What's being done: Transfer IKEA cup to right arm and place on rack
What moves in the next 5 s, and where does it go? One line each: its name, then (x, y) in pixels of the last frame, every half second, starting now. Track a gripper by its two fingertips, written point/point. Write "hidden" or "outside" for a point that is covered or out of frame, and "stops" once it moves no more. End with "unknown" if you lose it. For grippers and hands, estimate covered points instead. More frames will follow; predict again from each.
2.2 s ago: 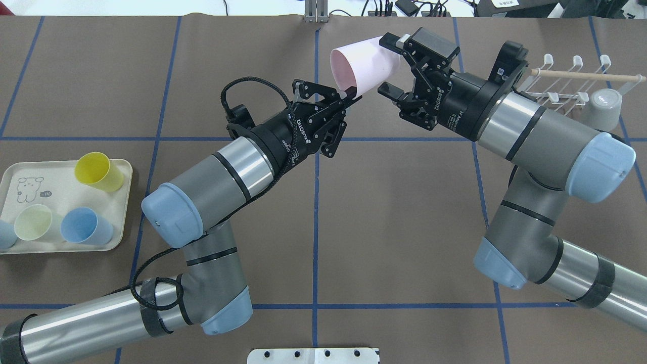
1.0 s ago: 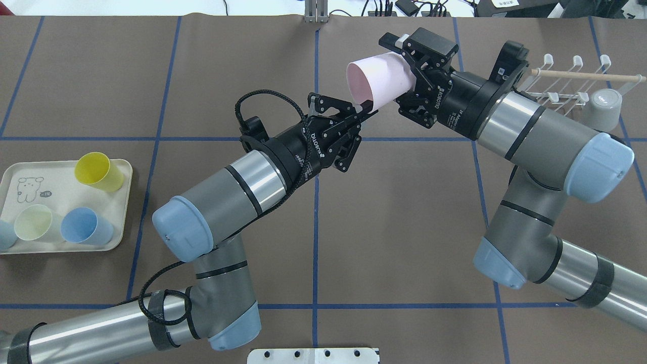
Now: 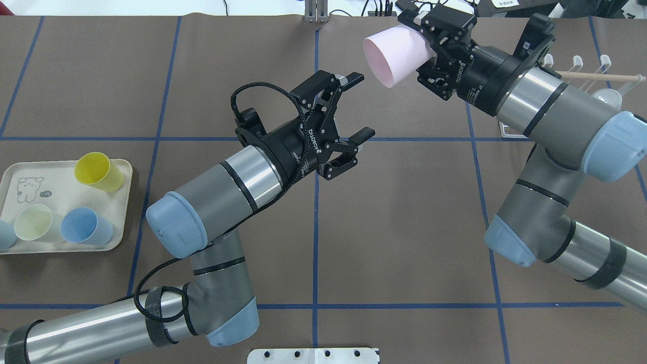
pink cup: (399, 54) (448, 37) (542, 48) (573, 61) (585, 74) (598, 87) (590, 91) (584, 88) stops
robot's left gripper: (371, 127)/(361, 77) (363, 119)/(357, 71) (351, 125)/(348, 80) (349, 128)/(346, 83) (349, 130)/(345, 85) (343, 135)/(339, 91) (341, 138)/(338, 95) stops
robot's right gripper: (402, 16)/(400, 48) (444, 4)/(451, 30) (538, 22)/(559, 34) (580, 38)/(611, 41) (586, 58)/(617, 61) (590, 73)/(621, 75) (576, 73)/(606, 75) (570, 69)/(601, 70) (574, 73)/(605, 73) stops

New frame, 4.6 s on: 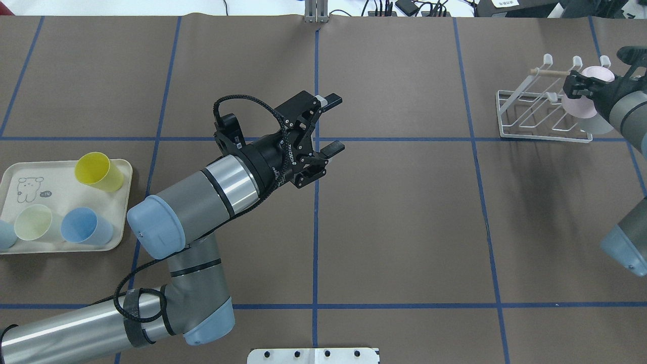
pink cup: (586, 92) (585, 94) (586, 95) (588, 97) (590, 99) (598, 99) (584, 111) (580, 115) stops
grey cup: (600, 111) (600, 111) (602, 112) (604, 113) (606, 114) (612, 116) stops
robot's left gripper: (342, 141)/(339, 99) (341, 142)/(339, 99) (341, 142)/(338, 100) (340, 144)/(337, 102) (340, 144)/(338, 102) (340, 144)/(338, 102) (340, 144)/(338, 102) (340, 143)/(338, 100) (299, 133)/(296, 88) (222, 106)/(228, 65) (116, 102)/(133, 76)
robot's right gripper: (573, 75)/(604, 76) (571, 77)/(602, 78) (562, 80)/(593, 80) (564, 81)/(594, 81) (573, 83)/(604, 83) (587, 82)/(618, 83) (586, 80)/(629, 81) (586, 76)/(633, 77) (593, 69)/(640, 70) (567, 72)/(612, 73) (511, 73)/(546, 86)

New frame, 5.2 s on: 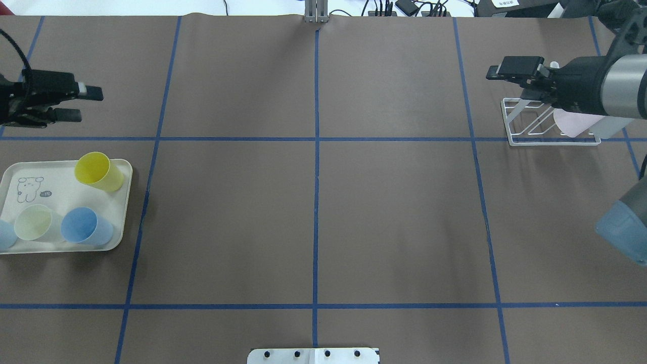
yellow cup: (100, 172) (100, 172) (100, 172) (100, 172) (100, 172) (100, 172) (100, 171) (100, 167) (94, 150) (127, 100) (202, 77)
robot's left gripper: (86, 115)/(106, 95) (66, 149)/(94, 142) (59, 159)/(94, 162) (58, 160)/(93, 167) (61, 160)/(95, 168) (67, 158)/(99, 166) (76, 162)/(98, 167) (89, 164)/(90, 164) (79, 146)/(80, 147) (109, 100)/(110, 100) (187, 81)/(188, 80)
robot's right gripper: (490, 74)/(522, 92) (440, 75)/(469, 102) (418, 78)/(445, 106) (415, 79)/(441, 106) (415, 78)/(441, 105) (416, 78)/(441, 105) (417, 78)/(443, 106) (419, 78)/(444, 105) (418, 77)/(444, 104) (415, 74)/(440, 102) (415, 61)/(436, 93)

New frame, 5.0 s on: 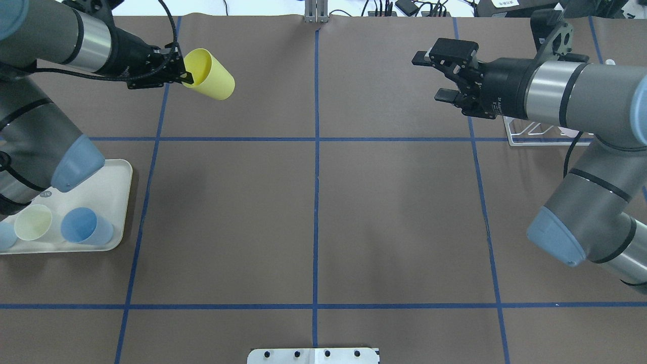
yellow cup: (208, 75) (224, 51) (248, 30) (287, 21) (306, 35) (312, 41) (319, 48) (325, 57) (333, 64) (341, 70) (340, 73)
robot's left gripper: (192, 80)/(193, 80) (221, 66)/(221, 65) (234, 50)/(234, 49) (282, 40)/(282, 38) (304, 63)/(304, 62) (307, 66)/(307, 64) (314, 72)/(314, 71) (321, 81)/(321, 80) (327, 88)/(327, 86) (338, 95)/(337, 94) (342, 100)/(340, 96)
robot's right gripper: (415, 60)/(435, 93) (382, 53)/(397, 91) (350, 42)/(362, 86) (341, 37)/(353, 82) (339, 34)/(350, 79) stops

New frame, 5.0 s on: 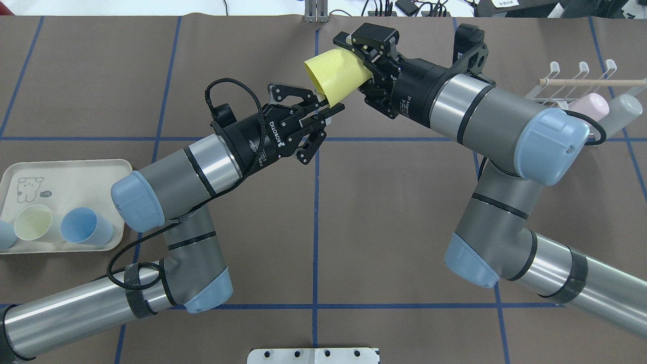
yellow cup: (340, 73) (344, 67) (368, 44) (428, 50) (487, 56) (537, 64) (554, 76) (570, 88) (573, 97) (561, 110) (549, 115)
robot's left gripper: (342, 102)/(340, 94) (340, 123)/(327, 79) (337, 126)/(322, 76) (331, 118)/(322, 72) (323, 115)/(327, 76) (319, 111)/(328, 74) (319, 113)/(329, 76) stops
robot's right gripper: (339, 38)/(348, 75) (340, 36)/(347, 67) (370, 6)/(375, 40) outside/(436, 19) (483, 21)/(509, 31) (531, 48)/(563, 51) (559, 65)/(592, 66) (562, 71)/(595, 73) (560, 80)/(592, 82) (546, 95)/(577, 96) (540, 97)/(584, 98)

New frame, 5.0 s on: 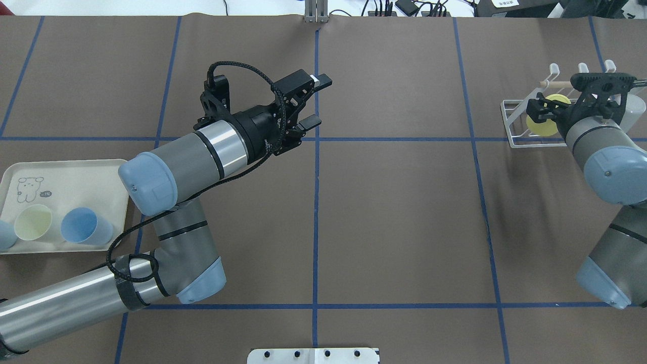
light blue cup: (2, 236) (2, 236) hidden (2, 236) (2, 236) (2, 236) (2, 236) (2, 236) (2, 236) (1, 231) (0, 222)
robot's left gripper: (319, 116)/(329, 80) (318, 113)/(328, 77) (256, 101)/(274, 73) (114, 110)/(140, 105) (7, 135)/(34, 144) outside outside outside outside outside outside
robot's right gripper: (540, 97)/(584, 97) (530, 91)/(576, 91) (508, 97)/(552, 97) (456, 115)/(493, 120) (400, 106)/(433, 125) (381, 105)/(414, 127) stops

